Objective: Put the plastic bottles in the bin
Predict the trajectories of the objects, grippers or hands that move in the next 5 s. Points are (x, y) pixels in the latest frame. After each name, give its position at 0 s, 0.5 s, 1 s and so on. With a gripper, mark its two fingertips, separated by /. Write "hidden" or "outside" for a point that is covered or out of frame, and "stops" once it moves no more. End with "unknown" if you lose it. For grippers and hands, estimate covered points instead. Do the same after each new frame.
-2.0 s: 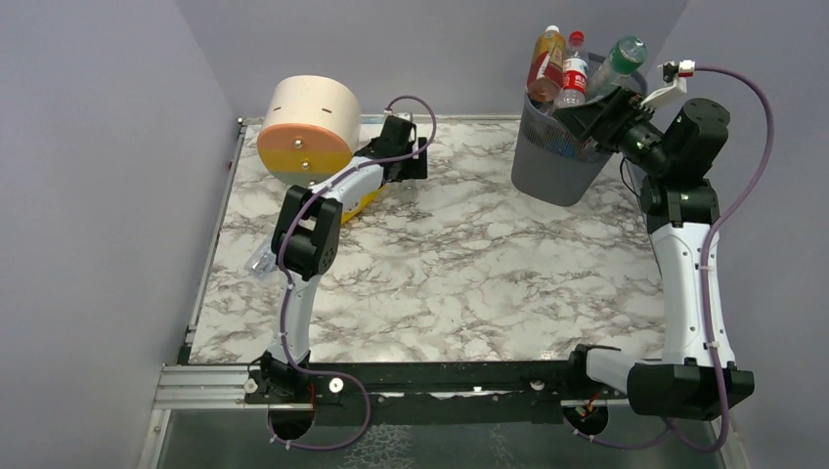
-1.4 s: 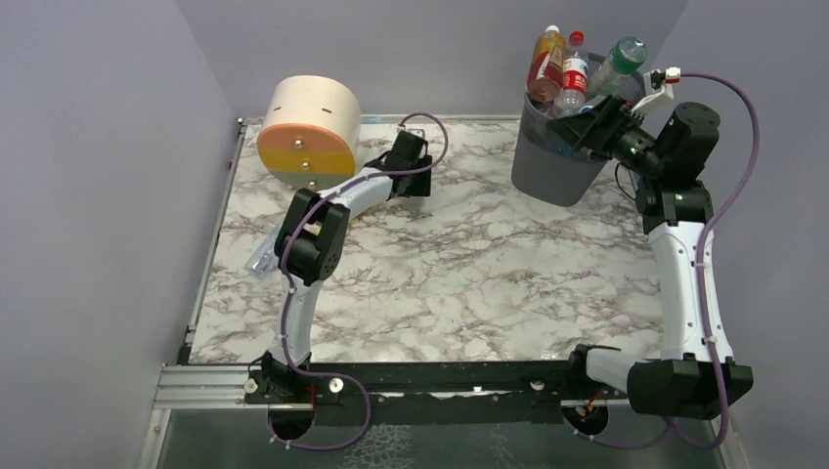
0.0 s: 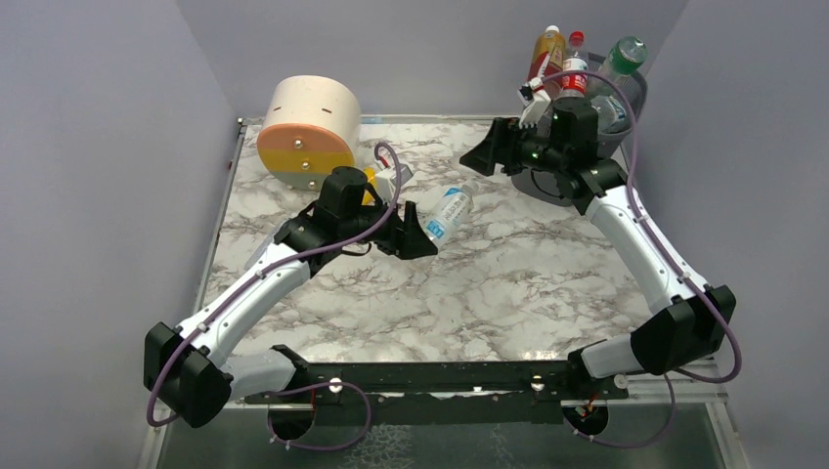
clear water bottle with pale blue label: (448, 214) (453, 229) (457, 248) (453, 272) (453, 272) (453, 272) hidden hidden hidden hidden (470, 209)
left gripper: (438, 251)/(420, 223) (443, 258)/(426, 228) (447, 260)/(436, 233) (453, 260)/(440, 231) (442, 236)/(428, 205) (417, 218)/(399, 189) (398, 212)/(374, 187) (388, 212)/(364, 186) (384, 212)/(361, 187) (382, 211)/(358, 184) (382, 208)/(357, 181)
right gripper: (460, 159)/(487, 175) (444, 203)/(466, 214) (463, 240)/(479, 249) (466, 247)/(483, 255) (448, 250)/(466, 258) (437, 247)/(462, 271) (413, 272)/(452, 295) (404, 283)/(446, 295) (393, 276)/(435, 283) (407, 246)/(442, 247) (437, 206)/(464, 196)

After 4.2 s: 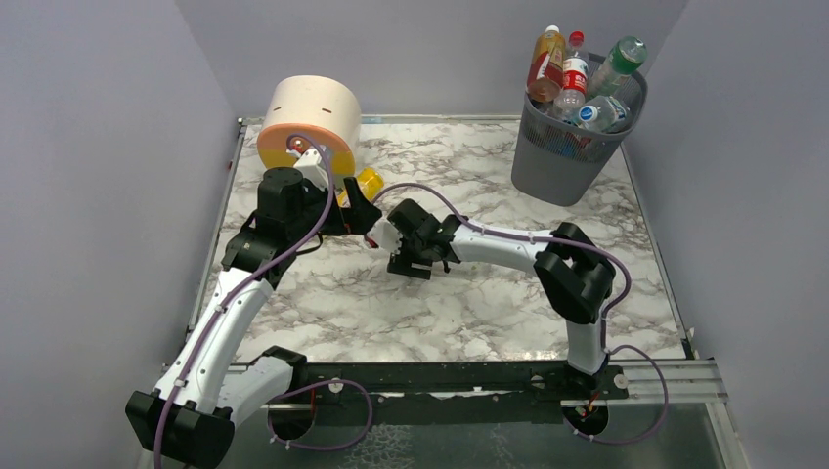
clear water bottle with pale blue label: hidden hidden (477, 188) hidden hidden hidden (655, 82) (657, 79) (654, 74) (648, 71) (638, 71)
amber tea bottle with red label: (547, 65) (547, 65) (547, 65) (547, 65) (547, 65) (544, 63) (540, 62) (512, 78) (442, 121) (401, 124) (380, 125)
green-labelled bottle: (617, 69) (617, 69) (617, 69) (617, 69) (617, 69) (613, 65) (607, 64) (596, 78) stops
clear bottle with blue-green label: (602, 114) (602, 114) (602, 114) (602, 114) (602, 114) (595, 111) (587, 107) stops
left gripper: (382, 212)/(359, 187) (382, 210)/(357, 183) (382, 207)/(356, 180) (383, 200)/(356, 172) (382, 192)/(354, 164) stops
right gripper: (389, 269)/(429, 277) (419, 230)/(451, 226) (453, 176)/(479, 165) (551, 101)/(578, 99) (645, 55)/(668, 62) (650, 63)/(672, 74) (643, 72)/(665, 86) (640, 74)/(663, 88) (637, 67)/(659, 82) (632, 67)/(655, 80) (622, 69)/(645, 80)

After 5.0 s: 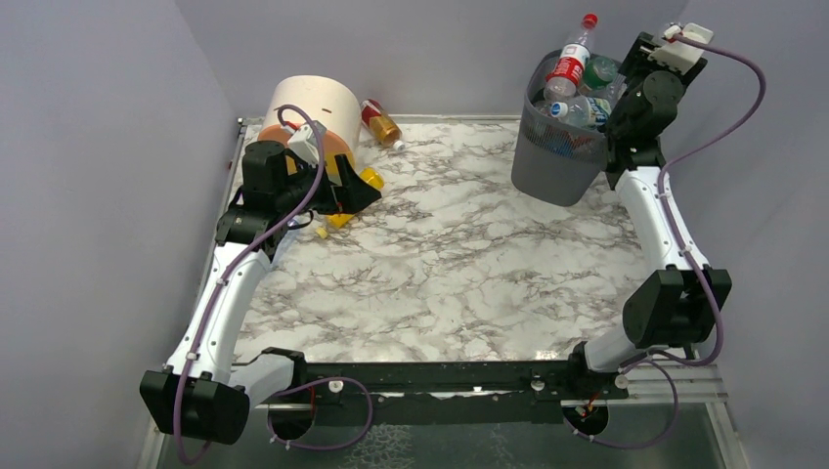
clear water bottle with pale blue label: (637, 71) (623, 80) (606, 100) (609, 162) (632, 210) stops
grey mesh bin: (574, 133) (574, 133) (574, 133) (574, 133) (574, 133) (574, 133) (549, 134) (521, 140) (509, 151) stops
clear bottle with red cap and label: (570, 62) (570, 62) (570, 62) (570, 62) (570, 62) (571, 60) (533, 82) (495, 106) (483, 114) (477, 117) (477, 117)
green-labelled bottle: (597, 76) (597, 76) (597, 76) (597, 76) (597, 76) (597, 75) (563, 86) (524, 99) (504, 107) (497, 110) (497, 110)
clear bottle with blue-green label: (586, 111) (586, 112) (586, 112) (586, 113) (586, 113) (580, 109) (568, 118) (551, 127) (537, 130) stops
left gripper: (382, 196)/(351, 166) (381, 200)/(349, 171) (380, 204)/(347, 175) (380, 205)/(347, 176) (387, 191)/(357, 161) (408, 176)/(379, 145) (410, 174)/(381, 143) (412, 175)/(383, 144) (419, 172)/(391, 141) (424, 171)/(396, 140) (417, 178)/(390, 147)
right gripper: (620, 70)/(644, 80) (602, 76)/(628, 89) (586, 77)/(615, 93) (582, 85)/(610, 101) (591, 97)/(617, 114) (594, 121)/(613, 134) (595, 128)/(609, 140) (586, 130)/(598, 141) (566, 112)/(584, 125) (562, 100)/(585, 115) (579, 137)/(601, 149)

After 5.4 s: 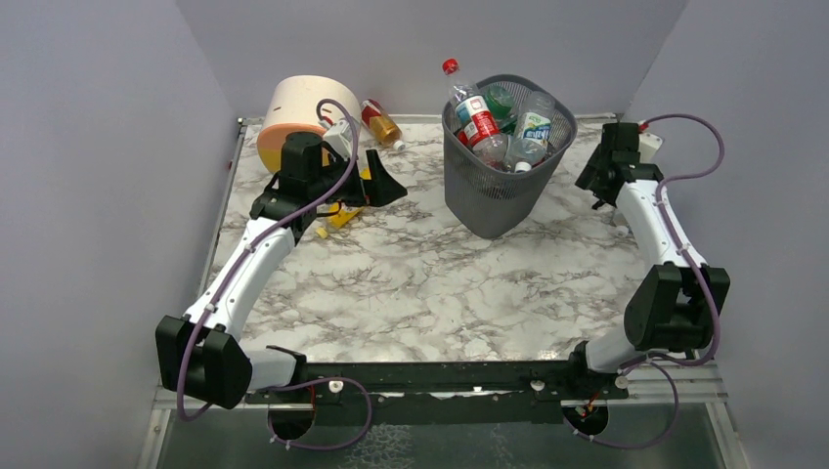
clear water bottle with pale blue label: (630, 210) (630, 210) (634, 209) (638, 181) (615, 119) (552, 81) (506, 105) (504, 111) stops
left gripper: (407, 192)/(381, 161) (402, 190)/(373, 159) (400, 190)/(372, 159) (400, 191)/(371, 160) (398, 194)/(370, 162) (396, 198)/(369, 166) (395, 198)/(369, 166) (395, 196)/(369, 165) (397, 183)/(373, 151) (413, 159)/(394, 126) (423, 146)/(407, 119)
right gripper: (578, 183)/(600, 198) (602, 196)/(622, 212) (607, 202)/(627, 216) (613, 188)/(635, 202) (596, 144)/(618, 159) (541, 107)/(565, 127) (497, 127)/(527, 146) (501, 124)/(535, 148) (515, 121)/(544, 146) (523, 130)/(548, 156) (516, 155)/(541, 178)

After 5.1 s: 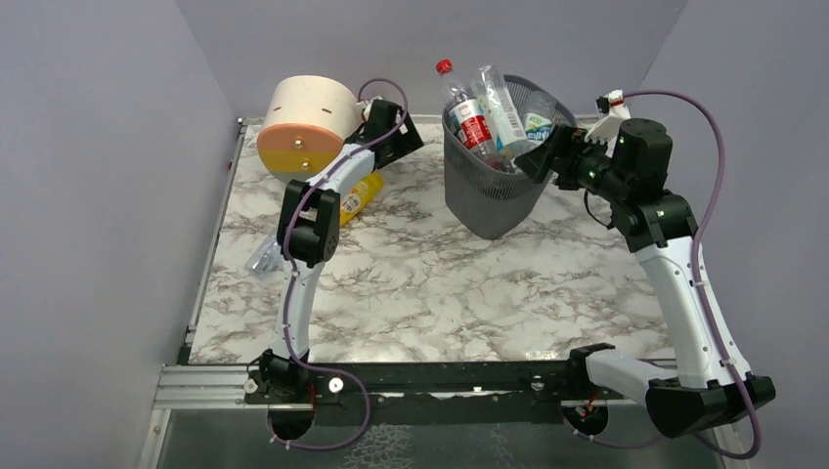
amber tea bottle with red label: hidden hidden hidden hidden hidden (399, 127) (400, 115) (407, 109) (435, 122) (451, 130) (467, 134)
left gripper: (424, 144)/(408, 118) (421, 142)/(404, 119) (417, 142)/(401, 122) (412, 145)/(398, 127) (410, 153)/(395, 136) (411, 162)/(392, 148) (406, 165)/(385, 150) (405, 171)/(382, 155) (421, 188)/(400, 170) (433, 190)/(414, 175) (449, 195)/(430, 177)
right gripper: (514, 161)/(539, 183) (514, 167)/(538, 191) (514, 173)/(538, 198) (514, 176)/(538, 200) (515, 176)/(539, 201) (516, 175)/(541, 201) (506, 158)/(538, 182) (497, 140)/(534, 164) (492, 123)/(531, 148) (482, 120)/(523, 146) (481, 115)/(521, 140)

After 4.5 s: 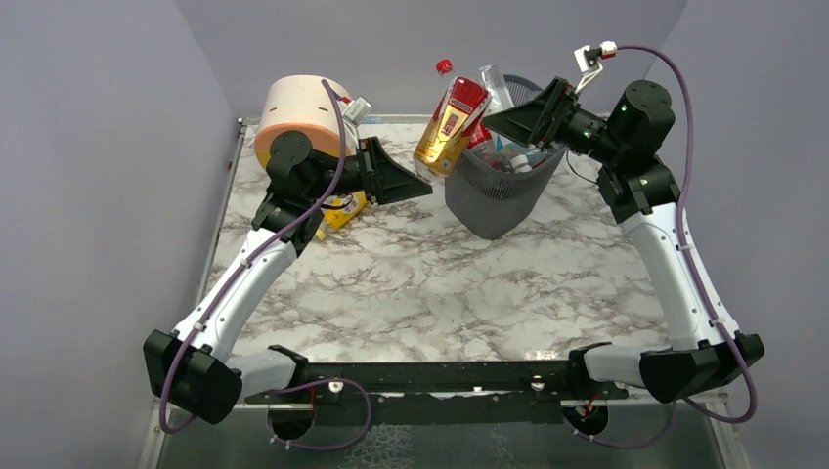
amber tea bottle with red label: (451, 130) (467, 134) (481, 127) (520, 95) (565, 67) (552, 62) (534, 57) (532, 67) (534, 74) (532, 86) (533, 91)
left gripper: (433, 190)/(414, 175) (449, 195)/(430, 177) (448, 180)/(427, 160) (423, 151)/(400, 132) (407, 150)/(384, 132) stops
right gripper: (482, 120)/(523, 146) (481, 115)/(521, 140) (488, 99)/(524, 126) (533, 65)/(561, 97) (580, 41)/(601, 74) (566, 36)/(585, 68) (542, 34)/(559, 65) (533, 48)/(551, 76) (531, 57)/(548, 87) (530, 58)/(537, 92) (525, 54)/(531, 90)

